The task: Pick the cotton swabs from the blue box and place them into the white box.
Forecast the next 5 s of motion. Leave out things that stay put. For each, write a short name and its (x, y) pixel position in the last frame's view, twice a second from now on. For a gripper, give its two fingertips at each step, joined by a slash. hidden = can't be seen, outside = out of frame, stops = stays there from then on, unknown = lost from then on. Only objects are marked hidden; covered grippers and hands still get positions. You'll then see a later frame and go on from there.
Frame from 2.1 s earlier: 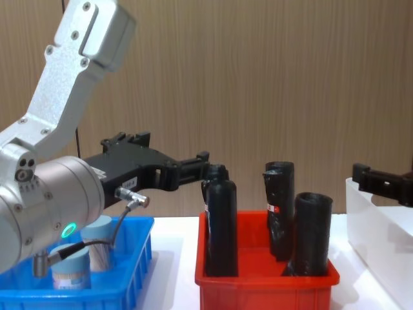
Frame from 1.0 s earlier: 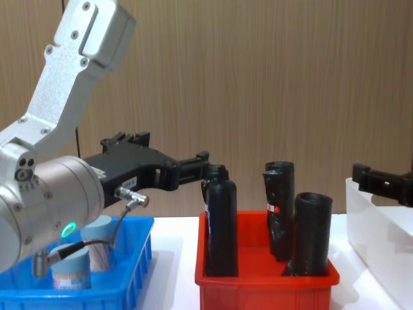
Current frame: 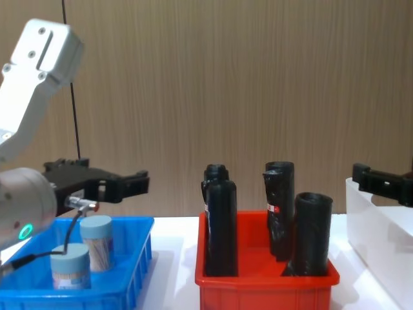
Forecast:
clear swab jar with light blue lid: (71, 273) (71, 273) (71, 273) (71, 273) (71, 273) (72, 273) (73, 263) (88, 240) (126, 218) (163, 196) (206, 184)
left gripper: (145, 181)/(85, 168) (109, 202)/(48, 194) (92, 222)/(32, 218) (89, 237)/(32, 236) (93, 249)/(39, 248) (94, 255)/(50, 254) (92, 246)/(60, 244) (108, 222)/(77, 218) (144, 200)/(114, 194) (180, 178)/(152, 170) (222, 163)/(195, 156)

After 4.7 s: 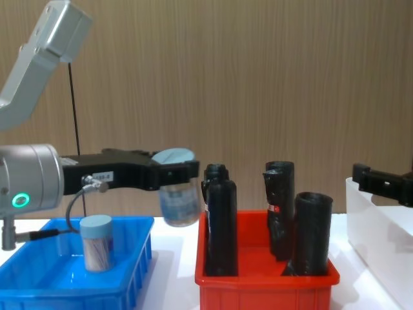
clear swab jar with light blue lid: (177, 187) (225, 182) (256, 186) (266, 190) (268, 192) (268, 192) (268, 192) (267, 192) (254, 197) (254, 197) (257, 195)
left gripper: (194, 169)/(166, 160) (240, 160)/(214, 153) (269, 159)/(245, 155) (277, 161)/(255, 158) stops
right gripper: (357, 173)/(412, 163) (357, 173)/(412, 163) (357, 173)/(412, 163) (356, 173)/(412, 163) (346, 178)/(401, 163) (332, 190)/(379, 168) (317, 203)/(350, 173) (282, 214)/(307, 179) (253, 222)/(274, 183) (237, 232)/(259, 191) (236, 232)/(254, 201)

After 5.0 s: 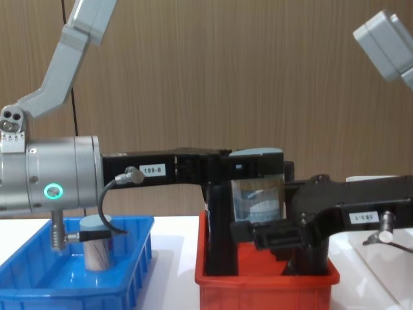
clear swab jar with light blue lid: (257, 195) (272, 192) (286, 188) (312, 182) (357, 172) (402, 162) hidden hidden hidden hidden hidden
left gripper: (279, 163)/(256, 159) (281, 164)/(252, 158) (283, 165)/(248, 158) (284, 165)/(245, 158) (284, 165)/(245, 158) (284, 165)/(245, 158) (284, 165)/(245, 158) (284, 166)/(245, 158) (276, 171)/(235, 161) (264, 179)/(218, 165) (250, 182)/(200, 165)
right gripper: (236, 232)/(254, 201) (249, 227)/(267, 197) (262, 221)/(281, 193) (290, 213)/(308, 188) (341, 198)/(356, 180) (391, 184)/(403, 173) outside outside outside outside (369, 187)/(412, 181)

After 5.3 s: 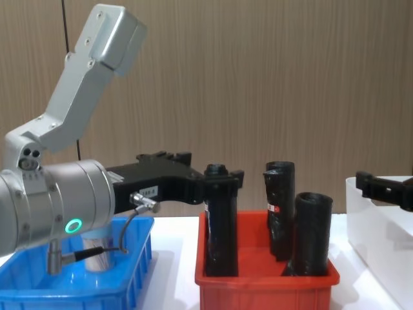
black roll of garbage bags: (310, 247) (310, 247) (310, 247) (310, 247) (310, 247) (310, 247) (310, 247) (310, 247) (305, 242) (307, 210) (345, 151)
left gripper: (239, 180)/(187, 161) (221, 171)/(164, 151) (208, 165)/(149, 143) stops
right gripper: (360, 180)/(412, 172) (357, 173)/(412, 164) (357, 173)/(412, 163) (354, 178)/(410, 167) (341, 194)/(395, 181) (319, 219)/(367, 201) (298, 223)/(344, 208) (291, 222)/(331, 211) (291, 213)/(317, 205) (301, 174)/(324, 169) (340, 113)/(362, 109)

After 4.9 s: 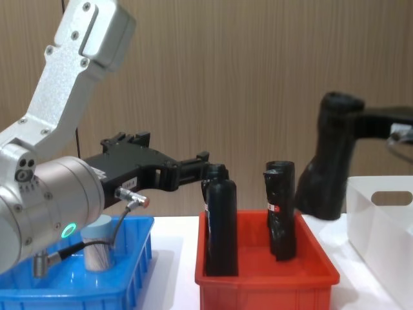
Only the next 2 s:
black roll of garbage bags: (331, 157) (401, 129) hidden hidden hidden
right gripper: (326, 119)/(350, 115) (397, 89)/(412, 85) outside outside outside

